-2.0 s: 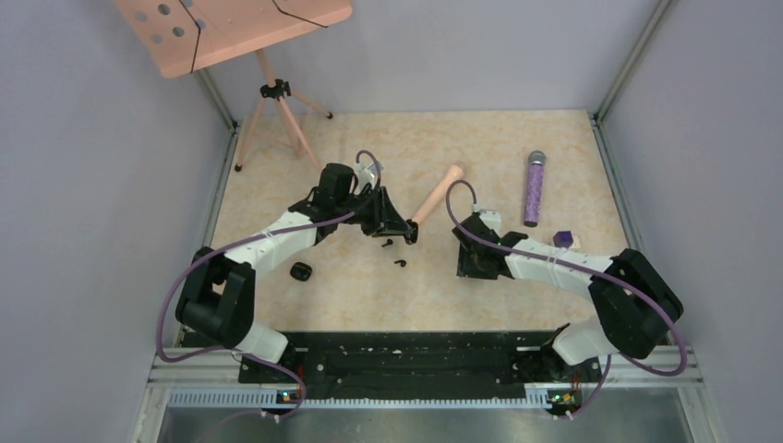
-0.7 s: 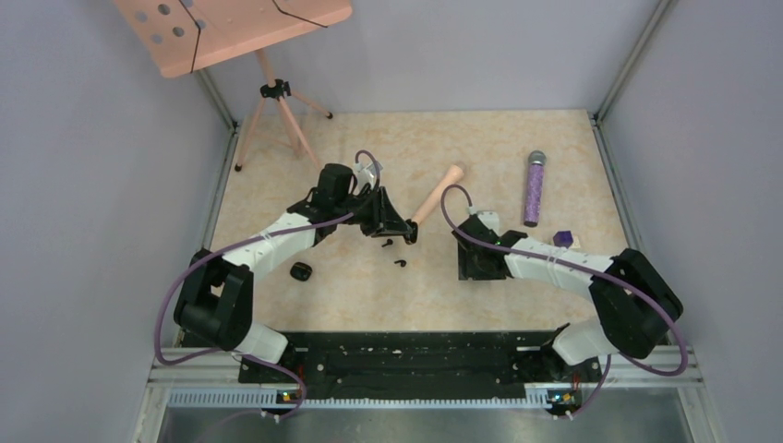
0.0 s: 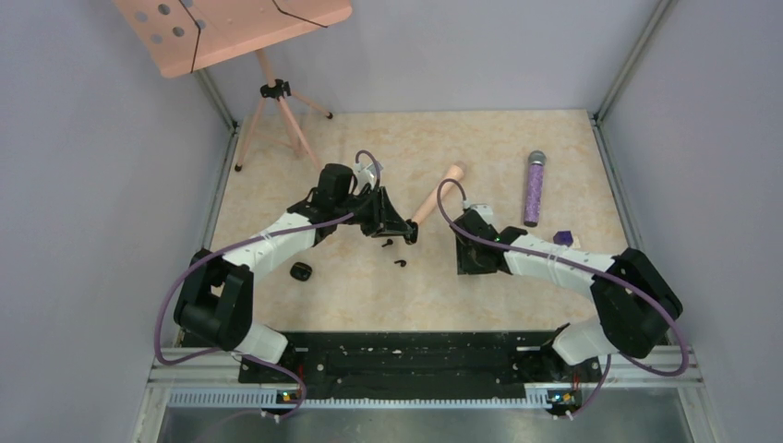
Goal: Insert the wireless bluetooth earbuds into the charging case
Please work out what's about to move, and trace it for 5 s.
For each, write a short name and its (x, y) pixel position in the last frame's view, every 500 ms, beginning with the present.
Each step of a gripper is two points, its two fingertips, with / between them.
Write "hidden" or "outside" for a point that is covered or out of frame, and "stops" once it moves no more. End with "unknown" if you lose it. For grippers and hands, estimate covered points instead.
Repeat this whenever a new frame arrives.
black earbud: hidden hidden (530, 259) (530, 259) (530, 259) (524, 262) (513, 264) (491, 258) (484, 252) stops
robot's right gripper: (463, 268)/(477, 267) (468, 267)/(472, 267) (503, 244)/(519, 247) (524, 253)/(538, 258) (526, 253)/(539, 258) (524, 254)/(529, 256) (514, 256)/(518, 258) (488, 254)/(492, 255) (483, 243)/(487, 244) stops

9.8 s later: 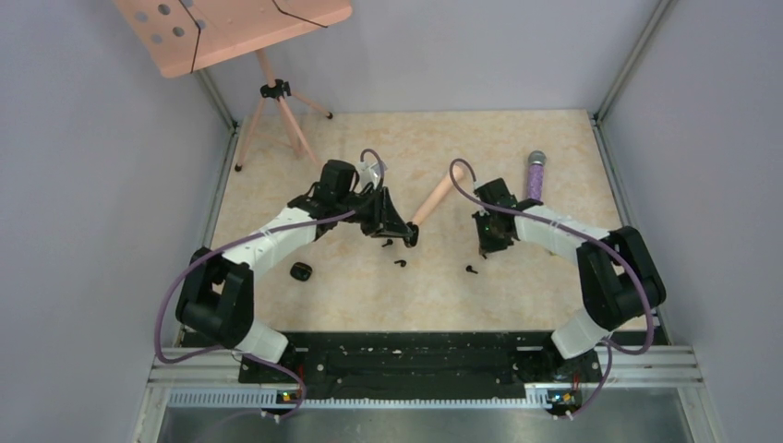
open black charging case: (411, 235) (422, 237) (433, 228) (440, 224) (443, 222) stops
black earbud: (483, 253) (476, 234) (466, 223) (454, 225) (446, 226) stops
robot's left gripper: (407, 235)/(411, 233) (418, 237)/(422, 235) (428, 228)/(431, 224) (435, 223)/(437, 218) (439, 219)/(440, 214) stops
robot's right gripper: (483, 251)/(486, 251) (476, 229)/(479, 228) (466, 217)/(469, 215) (452, 220)/(454, 218) stops

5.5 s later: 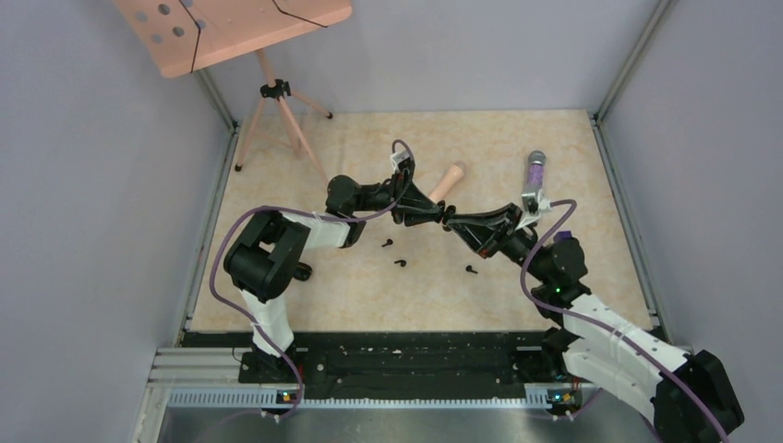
open black charging case: (445, 217) (445, 217) (444, 218) (444, 222) (444, 225) (436, 238) (416, 264) stops
robot's left gripper: (441, 215)/(440, 209) (441, 216)/(440, 210) (441, 216)/(439, 210) (440, 217)/(439, 211) (440, 218)/(438, 211) (434, 240)/(435, 235) (410, 264)/(413, 261) stops
robot's right gripper: (449, 218)/(450, 216) (447, 215)/(448, 213) (446, 216)/(448, 214) (443, 222)/(449, 213) (447, 218)/(463, 201) (474, 210)/(499, 206) (474, 260)/(491, 258) (459, 273)/(476, 268) (449, 276)/(461, 273) (449, 275)/(458, 273) (445, 276)/(451, 274)

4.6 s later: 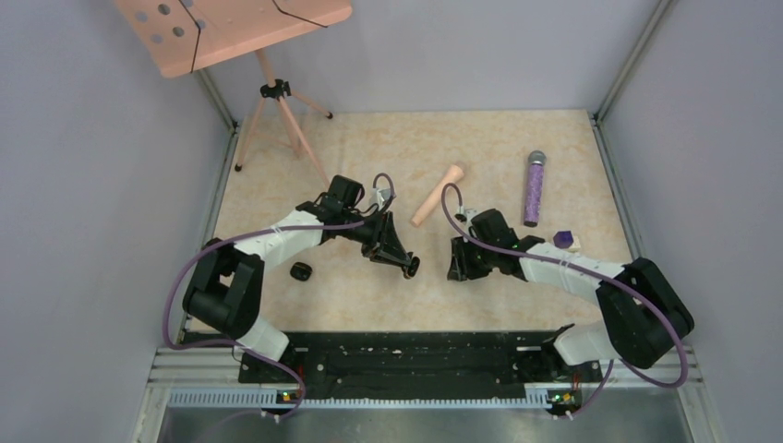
robot's right gripper: (448, 277)/(457, 274) (447, 267)/(455, 264) (447, 274)/(457, 271) (449, 272)/(454, 270) (454, 257)/(458, 256) (451, 252)/(467, 248) (456, 243)/(469, 240) (463, 243)/(474, 240) (468, 236)/(476, 235) (478, 236)/(479, 236) (491, 239)/(493, 239)

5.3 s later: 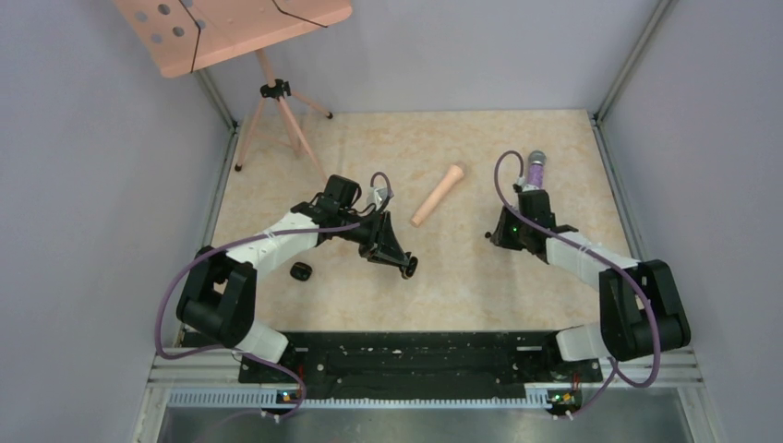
open black charging case: (409, 266) (409, 266) (409, 266) (409, 266) (409, 266) (409, 266) (409, 265) (413, 259) (420, 248) (426, 241) (426, 241)
black earbud: (489, 237) (491, 237) (492, 237) (491, 238) (489, 240) (486, 240) (484, 238) (472, 233) (452, 231) (438, 230) (434, 229)
robot's left gripper: (404, 264)/(408, 262) (404, 264)/(408, 262) (404, 265)/(408, 262) (404, 265)/(408, 262) (404, 265)/(408, 262) (404, 265)/(408, 262) (404, 265)/(408, 262) (410, 255)/(413, 253) (418, 246)/(420, 243) (421, 238)/(423, 234) (421, 239)/(423, 235)
robot's right gripper: (492, 239)/(498, 240) (483, 229)/(492, 229) (484, 237)/(494, 235) (481, 236)/(490, 234) (480, 238)/(487, 236) (479, 239)/(487, 237) (481, 238)/(485, 237) (471, 222)/(475, 220) (459, 221)/(462, 218) (433, 229)/(436, 225) (433, 225)/(436, 221)

